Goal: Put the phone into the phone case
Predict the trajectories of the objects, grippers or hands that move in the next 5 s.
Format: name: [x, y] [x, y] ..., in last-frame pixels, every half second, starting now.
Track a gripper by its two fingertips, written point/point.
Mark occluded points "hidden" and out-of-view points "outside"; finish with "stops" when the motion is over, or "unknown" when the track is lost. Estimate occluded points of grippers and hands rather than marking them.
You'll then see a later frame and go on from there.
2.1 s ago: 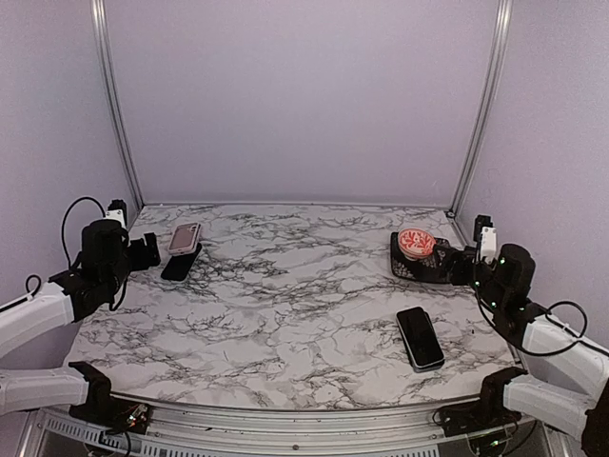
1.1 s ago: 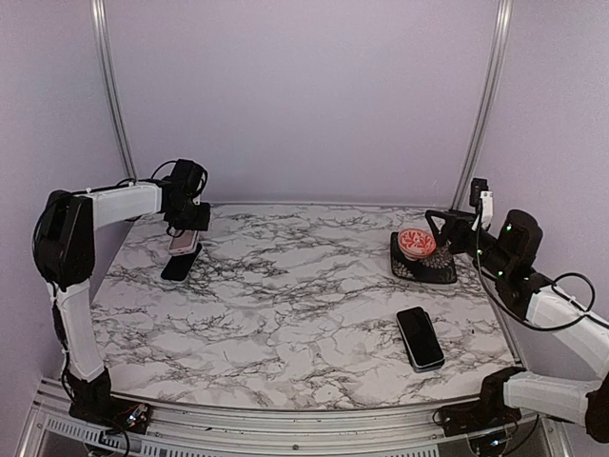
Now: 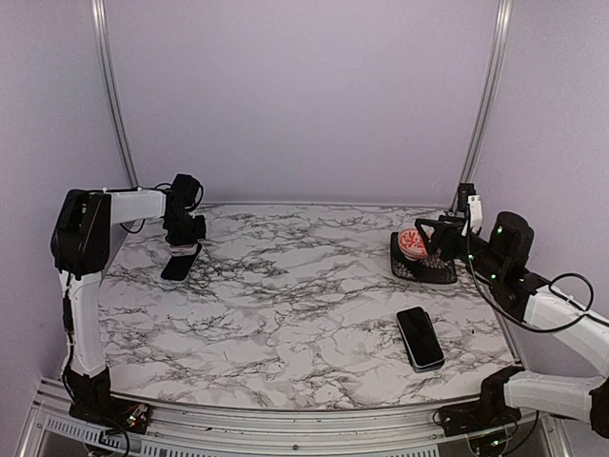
pink phone case: [185, 238] [172, 218] [285, 284] [283, 305] [286, 306] [299, 309] stops
robot's left gripper: [194, 241]/[194, 241] [187, 215]/[187, 215] [284, 296]/[285, 297] [251, 272]/[260, 275] [252, 306]/[258, 309] [276, 318]/[282, 322] [233, 267]/[264, 274] [228, 267]/[260, 276] [230, 268]/[261, 276] [230, 270]/[261, 278] [230, 273]/[261, 280]
robot's right gripper: [416, 222]/[437, 219] [413, 225]/[435, 221] [379, 238]/[402, 235] [337, 287]/[346, 285] [311, 300]/[317, 299] [308, 294]/[314, 293] [356, 269]/[394, 262] [398, 331]/[435, 323] [402, 333]/[437, 326] [405, 334]/[432, 328] [406, 323]/[434, 316]

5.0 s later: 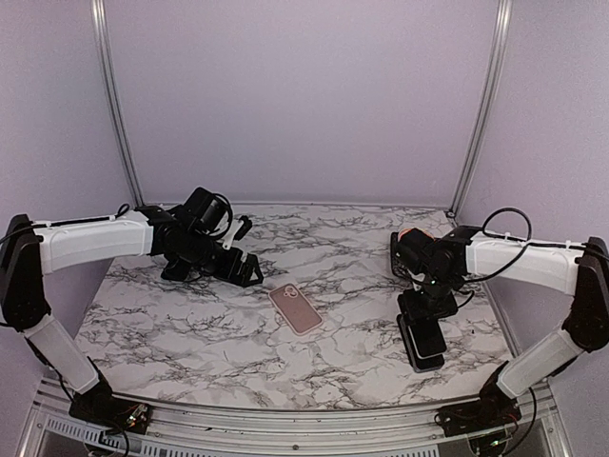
black phone with silver edge: [422, 327] [358, 300] [286, 298] [291, 302] [296, 307] [298, 311] [302, 314] [304, 315] stops
robot's left gripper: [230, 273]/[261, 280] [223, 273]/[254, 278] [215, 272]/[247, 274] stops
robot's right gripper: [406, 323]/[434, 316] [331, 286]/[358, 275] [269, 294]/[294, 280] [275, 297]/[301, 283] [278, 301]/[303, 287] [280, 306]/[306, 293] [285, 307]/[312, 298] [288, 323]/[322, 309] [295, 332]/[328, 315] [301, 329]/[324, 316] [300, 328]/[324, 314]

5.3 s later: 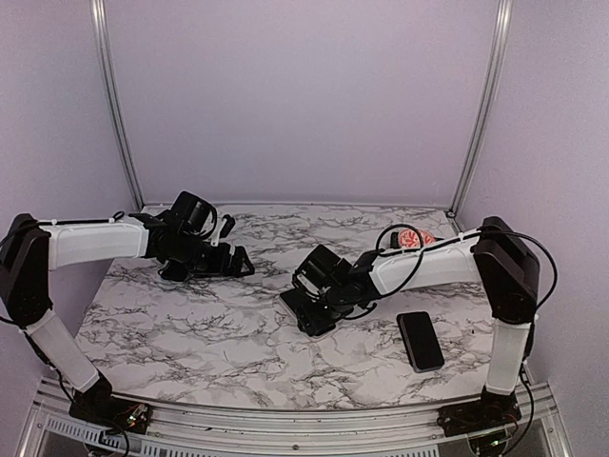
pink phone case: [307, 313] [304, 310] [303, 308] [306, 306] [309, 305] [307, 311] [305, 314] [307, 313] [312, 272] [312, 256] [307, 255]
black phone with silver edge: [307, 312] [304, 309] [303, 307] [306, 305] [309, 304] [306, 313] [304, 316] [306, 316] [312, 275] [313, 259] [308, 258]
robot's left gripper: [224, 273]/[253, 271] [262, 296]/[286, 282] [282, 300]/[299, 284] [291, 292]/[295, 287] [304, 281]/[308, 281] [304, 293]/[307, 298] [303, 294]/[305, 301] [301, 288]/[306, 305] [278, 254]/[285, 287] [286, 277]/[287, 282] [289, 271]/[290, 283]
robot's right gripper: [301, 327]/[325, 314] [299, 324]/[322, 312] [296, 316]/[315, 307] [302, 303]/[307, 301] [329, 282]/[349, 272] [330, 314]/[338, 291] [303, 320]/[303, 308] [304, 319]/[303, 315] [310, 278]/[308, 273] [309, 263]/[307, 258] [302, 263]/[300, 258]

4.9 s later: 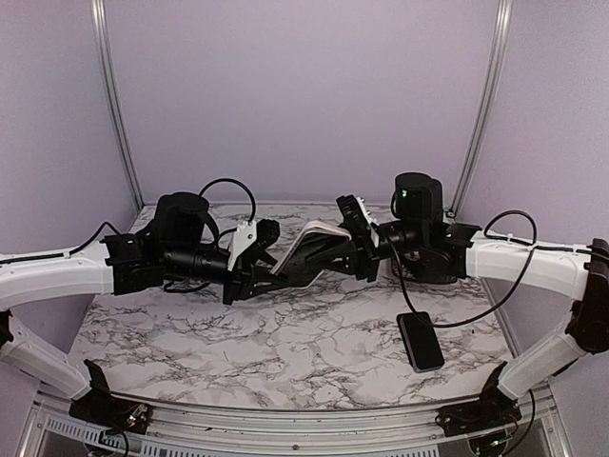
pink phone case: [310, 254] [301, 259] [294, 265] [292, 267] [292, 272] [291, 276] [291, 279] [296, 279] [299, 251] [297, 241] [297, 240]
black phone with silver edge: [311, 257] [302, 261] [295, 267] [293, 269] [293, 273] [292, 278] [292, 282] [297, 281] [299, 253] [297, 243] [297, 242]
robot's left gripper: [286, 272]/[288, 285] [289, 271]/[290, 276] [274, 278]/[275, 283] [273, 278]/[274, 283] [276, 278]/[280, 297] [291, 276]/[292, 281] [288, 278]/[290, 283] [292, 278]/[294, 283] [293, 253]/[294, 258] [287, 238]/[288, 243] [290, 248]/[291, 255]
robot's right gripper: [306, 263]/[305, 257] [302, 261]/[300, 255] [307, 282]/[302, 234] [299, 271]/[295, 250] [301, 272]/[300, 266] [302, 275]/[301, 268] [303, 271]/[302, 236] [298, 259]/[298, 254] [308, 263]/[310, 220] [302, 248]/[302, 246] [304, 248]/[304, 245]

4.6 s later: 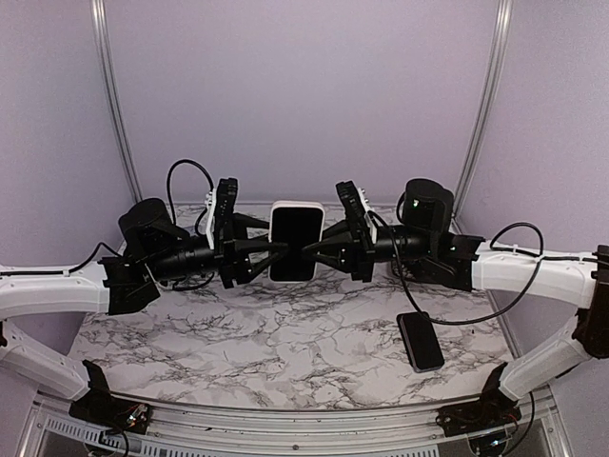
pink phone case: [296, 241] [298, 240] [296, 232] [295, 230] [294, 229] [314, 233] [334, 273] [344, 287] stops
black phone with silver edge: [296, 243] [298, 242] [296, 234] [295, 232] [294, 230] [314, 234] [334, 273] [344, 286] stops
robot's left gripper: [283, 230]/[288, 249] [291, 251]/[292, 255] [290, 243]/[291, 247] [290, 242]/[291, 246] [290, 242]/[291, 246] [251, 201]/[278, 219] [206, 218]/[244, 219] [194, 219]/[231, 218] [186, 217]/[210, 215] [190, 236]/[201, 236] [197, 226]/[197, 226]
robot's right gripper: [303, 250]/[303, 247] [305, 252]/[304, 242] [300, 268]/[300, 258] [304, 281]/[303, 248] [305, 230]/[305, 227] [324, 227]/[325, 226] [344, 273]/[345, 273] [353, 277]/[361, 280] [356, 250]/[374, 247] [361, 261]/[378, 257] [360, 262]/[377, 258]

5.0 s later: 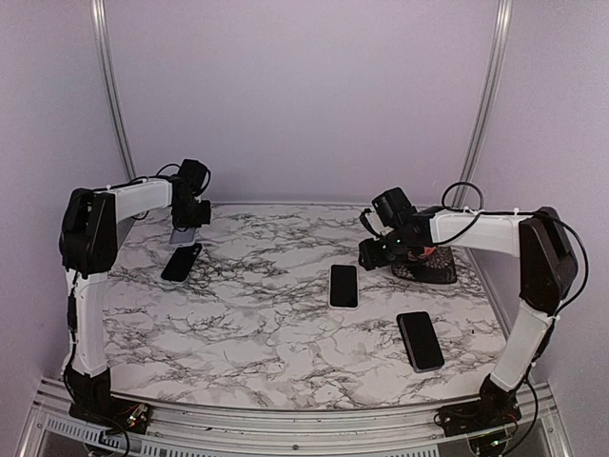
lavender phone case: [186, 230] [218, 277] [250, 324] [256, 327] [274, 328] stops
black phone with dark edge: [421, 340] [421, 340] [421, 340] [421, 340] [421, 340] [421, 340] [421, 340] [421, 340] [421, 340] [421, 334] [403, 295]
robot's left gripper: [198, 224]/[199, 224] [268, 311]/[272, 313] [232, 281]/[236, 281] [236, 329]/[237, 329] [252, 331]/[253, 332] [245, 319]/[246, 319] [226, 263]/[259, 268] [221, 260]/[254, 266] [222, 263]/[255, 268] [223, 266]/[255, 271] [213, 265]/[245, 265]
robot's right gripper: [360, 262]/[377, 258] [335, 272]/[352, 266] [298, 315]/[301, 314] [279, 319]/[279, 319] [297, 319]/[297, 319] [298, 328]/[298, 328] [382, 288]/[419, 284] [405, 334]/[439, 331] [407, 340]/[436, 337] [411, 337]/[436, 334] [354, 282]/[379, 274]

